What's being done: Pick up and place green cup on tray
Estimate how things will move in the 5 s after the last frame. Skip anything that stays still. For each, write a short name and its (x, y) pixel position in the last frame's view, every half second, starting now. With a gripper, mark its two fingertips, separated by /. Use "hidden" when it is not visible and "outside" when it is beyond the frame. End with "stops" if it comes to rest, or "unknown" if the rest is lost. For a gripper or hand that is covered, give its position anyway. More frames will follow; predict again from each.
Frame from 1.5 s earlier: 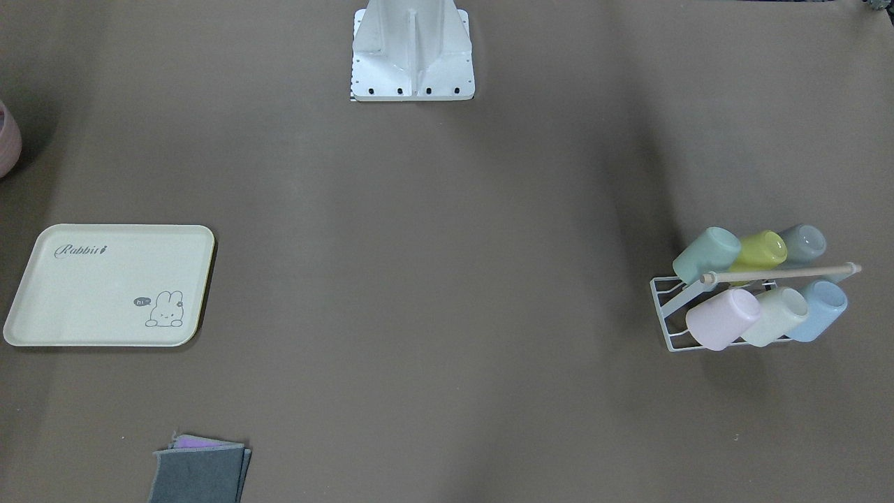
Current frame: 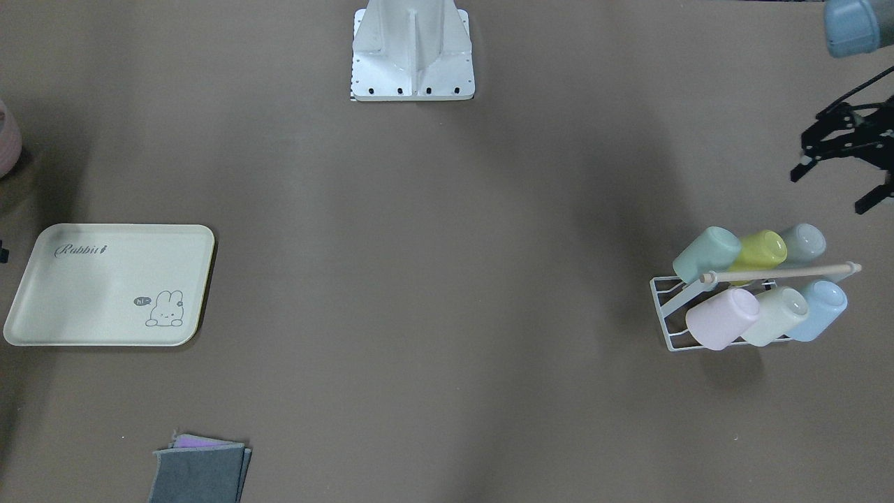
robot's left gripper: (826, 208)/(766, 175) (742, 199)/(695, 166) (700, 188)/(689, 167) (687, 214)/(710, 196) (680, 250)/(709, 230) (680, 258)/(712, 239) (669, 265)/(701, 247) (676, 265)/(711, 248) (681, 267)/(717, 250) stops
robot's right gripper: (8, 260)/outside (15, 269)/outside (23, 277)/outside (25, 280)/outside (41, 281)/(3, 277) (44, 281)/(11, 277) (37, 279)/(18, 277) (35, 278)/(20, 276) (32, 278)/(22, 276) (29, 277)/(26, 277) (22, 278)/(19, 277)

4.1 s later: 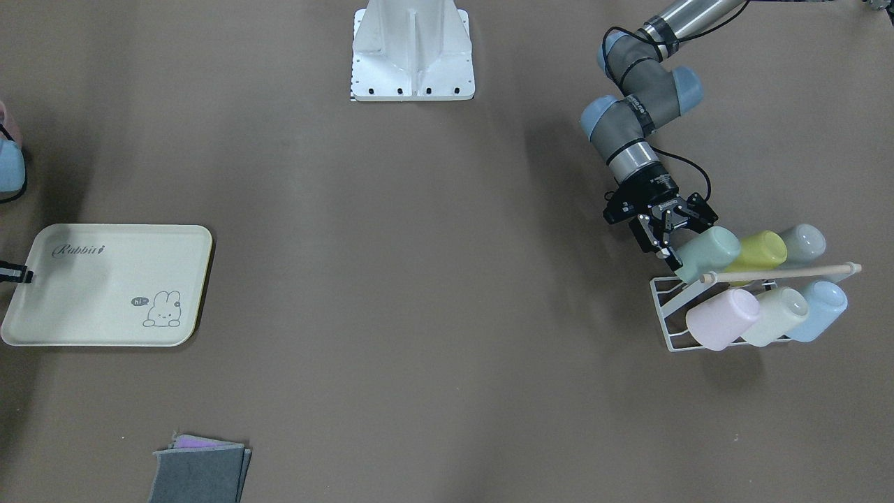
green cup: (707, 256) (707, 255) (708, 254) (713, 249) (719, 240) (728, 215) (736, 189) (691, 175) (600, 173) (545, 164) (503, 163)
cream rabbit tray: (108, 284) (105, 291) (102, 299) (108, 287) (125, 269) (195, 250) (264, 231) (353, 212) (434, 202) (452, 207) (462, 211)
robot's left gripper: (681, 267)/(717, 250) (683, 268)/(720, 251) (685, 269)/(722, 252) (692, 269)/(722, 256) (710, 252)/(740, 240) (734, 214)/(767, 204) (738, 176)/(757, 182) (686, 180)/(676, 194) (599, 181)/(570, 179) (539, 178)/(507, 163) (506, 187)/(476, 165)
robot's right gripper: (32, 278)/(23, 276) (28, 277)/(25, 277) (20, 277)/(17, 277) (16, 266)/(14, 266) (25, 245)/(24, 245) (72, 228)/(71, 228) (180, 225)/(178, 226) (285, 211)/(283, 211) (355, 194)/(352, 194) (379, 200)/(377, 201) (388, 204)/(365, 208)

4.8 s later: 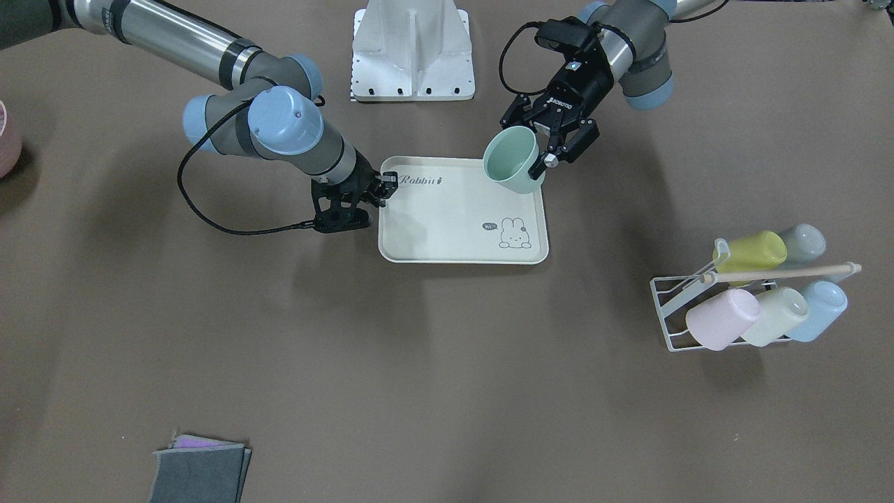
green cup: (514, 159) (489, 168) (464, 176) (452, 186) (450, 197) (448, 205) (446, 207) (444, 209) (444, 212) stops
robot's left gripper: (522, 177)/(490, 159) (486, 188)/(461, 161) (464, 193)/(445, 164) (454, 209)/(437, 182) (460, 215)/(443, 190) (457, 220)/(441, 195) (454, 221)/(437, 195) (454, 221)/(436, 195) (458, 224)/(438, 194) (461, 223)/(438, 189) (447, 213)/(418, 174)
robot's right gripper: (381, 204)/(375, 205) (385, 211)/(344, 217) (346, 228)/(301, 237) (303, 236)/(258, 251) (223, 244)/(172, 261) (116, 242)/(61, 256) (3, 232)/outside outside outside outside outside

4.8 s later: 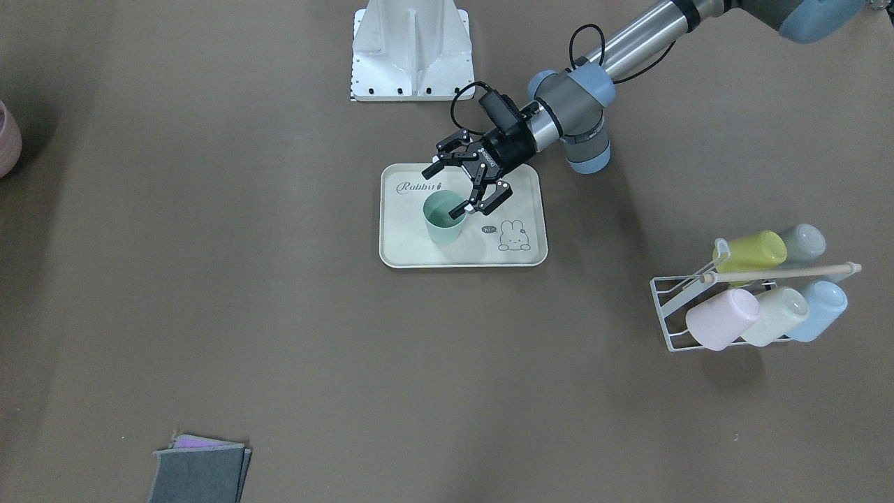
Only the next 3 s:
robot's left gripper: (449, 214)/(424, 177) (480, 247)/(440, 211) (681, 345)/(611, 319) outside/(865, 331) outside outside outside

